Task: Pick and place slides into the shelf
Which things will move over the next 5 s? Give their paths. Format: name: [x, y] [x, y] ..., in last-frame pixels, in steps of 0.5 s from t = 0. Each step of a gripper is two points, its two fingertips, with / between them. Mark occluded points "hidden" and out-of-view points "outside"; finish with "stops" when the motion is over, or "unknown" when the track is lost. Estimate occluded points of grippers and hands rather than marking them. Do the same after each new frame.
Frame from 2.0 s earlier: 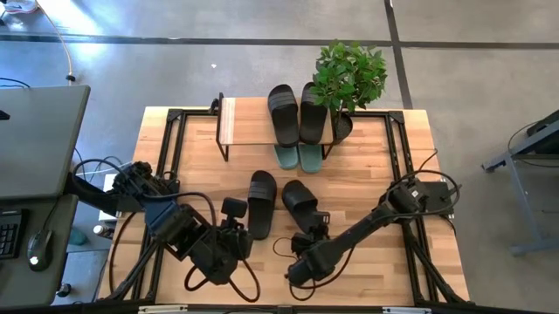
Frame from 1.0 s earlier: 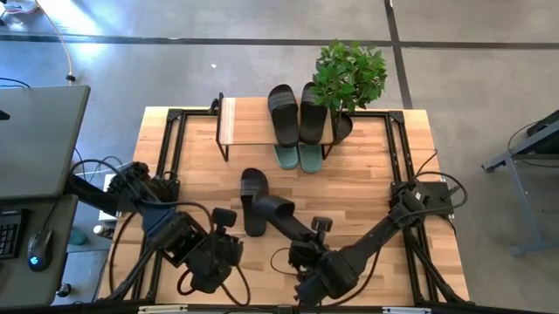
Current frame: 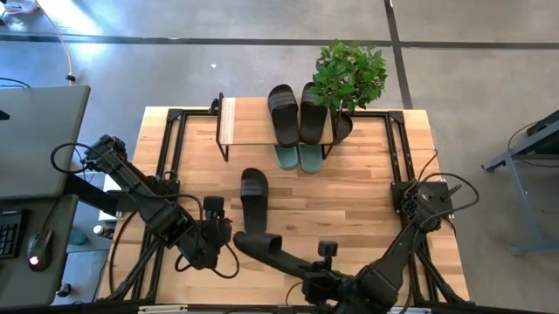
black slide sandal with striped strap: [269, 253] [268, 263] [261, 267] [254, 268] [253, 264] [255, 258] [259, 254] [262, 251] [265, 249] [257, 261] [250, 270]
robot's left gripper: [231, 223]/[229, 240] [226, 232]/[222, 248] [232, 238]/[229, 249] [237, 245]/[233, 255] [236, 249]/[236, 251] [241, 240]/[241, 240] [241, 232]/[241, 232] [245, 234]/[245, 234] [243, 230]/[243, 230] [241, 243]/[241, 244] [238, 247]/[238, 247]
robot's right gripper: [299, 271]/[300, 268] [299, 272]/[299, 269] [294, 280]/[293, 277] [285, 279]/[285, 276] [280, 279]/[280, 276] [279, 278]/[279, 269] [283, 284]/[283, 275] [289, 292]/[288, 283] [296, 288]/[296, 278] [285, 253]/[285, 245] [267, 262]/[266, 254]

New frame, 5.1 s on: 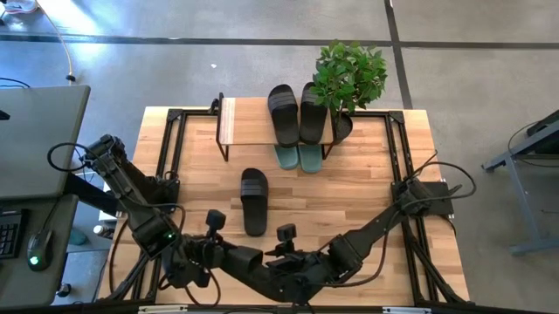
black slide sandal with striped strap: [249, 270] [249, 270] [251, 270] [251, 271] [252, 271] [252, 271] [254, 271] [257, 270] [262, 262] [252, 240] [231, 216]
robot's left gripper: [238, 248]/[238, 248] [237, 247]/[237, 247] [236, 246]/[236, 246] [236, 247]/[236, 247] [236, 248]/[236, 248] [237, 248]/[237, 248] [238, 248]/[238, 248] [237, 249]/[237, 251] [229, 233]/[227, 243] [210, 247]/[207, 257] [190, 254]/[187, 264]
robot's right gripper: [266, 261]/[265, 253] [257, 257]/[256, 249] [255, 263]/[253, 255] [262, 267]/[260, 259] [257, 255]/[255, 247] [253, 258]/[252, 249] [251, 256]/[250, 248] [247, 249]/[247, 248] [260, 243]/[260, 243] [249, 217]/[249, 217] [230, 199]/[230, 199]

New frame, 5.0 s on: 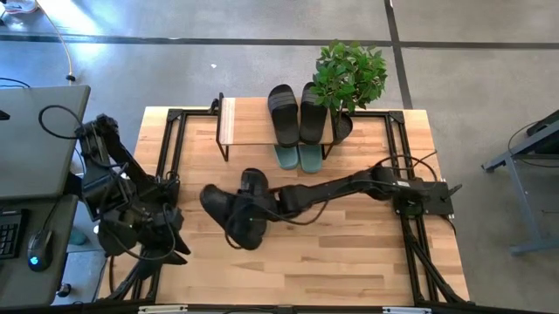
black slide sandal with striped strap: [231, 216] [224, 207] [225, 205] [231, 201] [231, 204] [232, 211] [232, 214] [228, 222] [226, 226] stops
robot's left gripper: [190, 254]/[187, 264] [191, 250]/[189, 259] [191, 249]/[189, 258] [190, 248]/[189, 257] [190, 248]/[189, 258] [189, 250]/[188, 259] [187, 252]/[185, 261] [184, 256]/[181, 265] [182, 260]/[179, 269] [183, 259]/[180, 269] [199, 265]/[196, 276]
robot's right gripper: [230, 199]/[230, 199] [228, 188]/[228, 188] [231, 187]/[231, 187] [242, 183]/[242, 183] [239, 190]/[239, 189] [234, 195]/[237, 191] [229, 205]/[233, 198] [225, 212]/[229, 205] [226, 218]/[229, 208] [226, 222]/[229, 208] [242, 235]/[242, 223]

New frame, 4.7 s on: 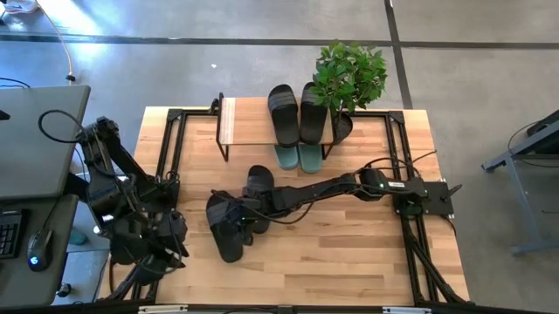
black slide sandal with striped strap: [224, 226] [224, 226] [224, 226] [224, 226] [224, 226] [224, 226] [232, 218] [239, 210] [239, 208] [239, 206] [240, 202]
black slide sandal with striped strap: [259, 199] [259, 199] [259, 199] [259, 199] [259, 199] [259, 199] [263, 197] [267, 194] stops
robot's left gripper: [187, 257]/[184, 267] [210, 267]/[207, 278] [229, 285]/[227, 296] [231, 288]/[232, 297] [200, 249]/[206, 255] [200, 235]/[206, 240] [210, 227]/[213, 229] [222, 206]/[223, 207] [223, 198]/[223, 198] [214, 226]/[215, 227] [219, 246]/[219, 246]
robot's right gripper: [231, 226]/[234, 212] [250, 235]/[249, 229] [272, 234]/[272, 234] [291, 235]/[291, 235] [324, 230]/[324, 230] [340, 223]/[340, 223] [339, 219]/[339, 219] [338, 217]/[338, 217] [339, 218]/[339, 218] [314, 221]/[314, 221] [299, 217]/[299, 217]

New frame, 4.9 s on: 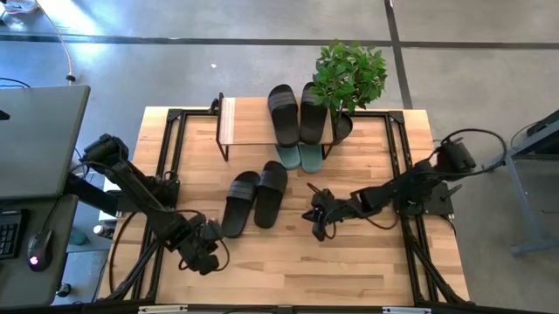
black slide sandal with striped strap: [239, 204] [242, 195] [245, 178] [248, 159] [249, 151] stops
robot's left gripper: [216, 247]/[217, 248] [232, 236]/[232, 236] [243, 213]/[243, 213] [246, 187]/[246, 188] [246, 182]/[246, 183] [250, 213]/[250, 213] [235, 217]/[235, 217] [231, 218]/[231, 218] [233, 215]/[233, 216] [233, 215]/[233, 216] [225, 230]/[225, 230]
robot's right gripper: [302, 216]/[302, 216] [297, 214]/[297, 214] [298, 215]/[298, 215] [299, 218]/[299, 218] [300, 219]/[300, 219] [291, 211]/[291, 211] [280, 191]/[280, 191] [277, 184]/[277, 184] [274, 180]/[274, 180] [270, 220]/[270, 220] [266, 231]/[266, 231]

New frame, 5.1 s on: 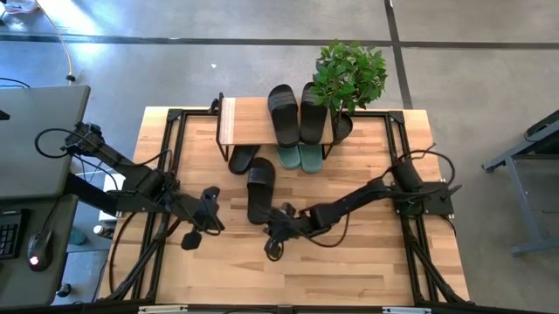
black slide sandal with striped strap: [260, 190] [262, 184] [264, 177] [263, 172] stops
robot's left gripper: [224, 230]/[224, 230] [224, 230]/[224, 230] [224, 230]/[224, 230] [225, 228]/[225, 228] [227, 225]/[227, 225] [229, 217]/[229, 217] [226, 210]/[226, 210] [224, 196]/[224, 202] [222, 179]/[223, 190] [223, 175]/[225, 186] [223, 175]/[226, 186]
robot's right gripper: [264, 232]/[264, 232] [256, 227]/[256, 227] [257, 211]/[257, 211] [258, 202]/[258, 202] [256, 197]/[256, 197] [255, 196]/[255, 196] [255, 201]/[255, 201] [255, 203]/[255, 203] [256, 210]/[258, 206] [261, 208]/[263, 201] [260, 202]/[261, 194]

